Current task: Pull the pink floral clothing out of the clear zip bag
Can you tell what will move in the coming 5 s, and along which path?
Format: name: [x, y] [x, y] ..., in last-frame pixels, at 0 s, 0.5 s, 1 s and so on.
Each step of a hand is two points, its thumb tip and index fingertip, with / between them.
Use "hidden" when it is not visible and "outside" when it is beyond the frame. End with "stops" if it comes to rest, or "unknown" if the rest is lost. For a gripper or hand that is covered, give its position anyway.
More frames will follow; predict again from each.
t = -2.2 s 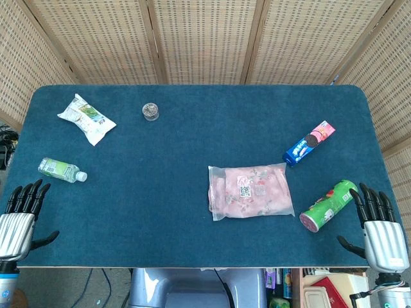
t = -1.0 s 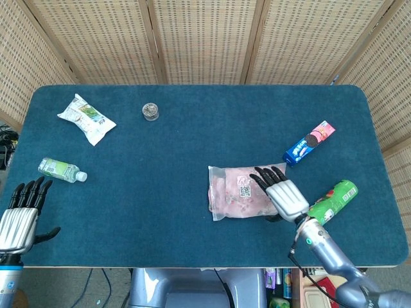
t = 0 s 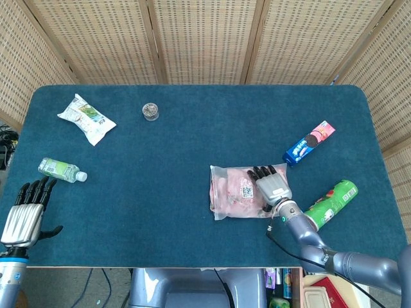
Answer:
clear zip bag: [251, 192] [248, 194] [228, 188] [193, 178] [176, 177] [178, 175] [179, 175] [179, 176] [182, 177] [188, 177] [192, 174]
pink floral clothing: [250, 192] [245, 194] [224, 189] [189, 178] [172, 177] [174, 174] [175, 174] [176, 176] [180, 177] [187, 177] [191, 175]
left robot hand: [62, 227]/[56, 180] [67, 225]/[61, 178] [79, 210]/[77, 163] [108, 188]/[116, 143] [134, 183]/[149, 142] [136, 182]/[149, 146] [137, 183]/[150, 148] [140, 184]/[155, 150] [145, 182]/[161, 151] [153, 181]/[169, 151] [161, 177]/[175, 151]
right robot hand: [264, 209]/[249, 172] [255, 205]/[248, 183] [233, 197]/[232, 183] [199, 187]/[199, 172] [182, 186]/[182, 171] [184, 183]/[185, 168] [184, 184]/[185, 169] [184, 185]/[184, 170] [187, 185]/[188, 171] [195, 183]/[193, 166] [223, 189]/[211, 164]

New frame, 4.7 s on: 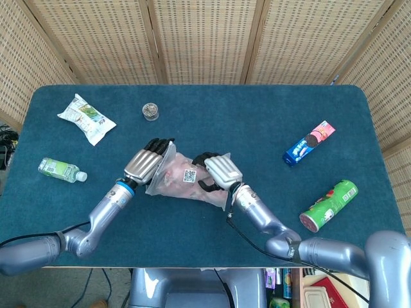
clear zip bag: [190, 176] [194, 173] [196, 172] [198, 172] [200, 173] [203, 173] stops
pink floral clothing: [189, 177] [193, 174] [196, 172] [198, 172] [200, 173] [203, 174] [203, 173] [203, 173] [202, 173] [202, 173] [199, 170]
left robot hand: [157, 182]/[172, 151] [164, 175]/[176, 151] [169, 171]/[180, 150] [171, 172]/[182, 151] [174, 173]/[184, 153] [176, 174]/[186, 154] [177, 173]/[185, 153] [177, 173]/[183, 153] [177, 173]/[182, 154] [178, 170]/[182, 154] [173, 164]/[177, 148]
right robot hand: [199, 182]/[193, 163] [235, 193]/[220, 164] [246, 203]/[233, 185] [229, 207]/[220, 207] [217, 203]/[208, 208] [214, 200]/[205, 207] [215, 200]/[206, 208] [216, 198]/[208, 206] [215, 196]/[208, 205] [216, 195]/[209, 204] [221, 193]/[213, 202]

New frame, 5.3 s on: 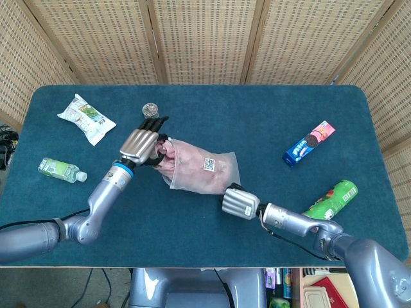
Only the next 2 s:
clear zip bag: [204, 169] [224, 162] [233, 166] stops
pink floral clothing: [193, 166] [137, 146] [118, 149] stops
left robot hand: [162, 156]/[167, 138] [97, 132]/[98, 116] [78, 136]/[81, 120] [76, 152]/[68, 101] [47, 189]/[27, 139]
right robot hand: [229, 190]/[222, 199] [254, 182]/[246, 189] [263, 179]/[254, 186] [266, 187]/[254, 171] [311, 208]/[305, 166]

